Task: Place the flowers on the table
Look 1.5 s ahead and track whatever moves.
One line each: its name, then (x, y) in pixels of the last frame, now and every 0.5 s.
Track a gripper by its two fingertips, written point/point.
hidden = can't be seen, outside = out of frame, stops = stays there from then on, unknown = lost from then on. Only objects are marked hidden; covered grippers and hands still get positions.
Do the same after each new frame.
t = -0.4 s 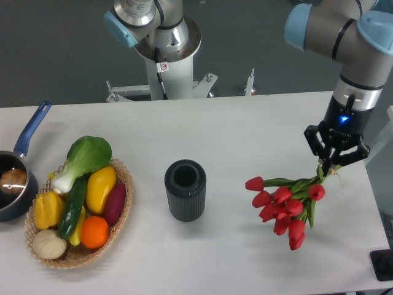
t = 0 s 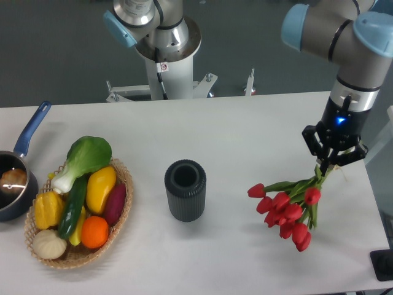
red tulip bouquet: (290, 207) (283, 210) (262, 212) (251, 215)
black robot gripper: (321, 172)/(325, 174) (310, 175)/(314, 177) (286, 180)/(290, 182) (267, 178)/(282, 186)

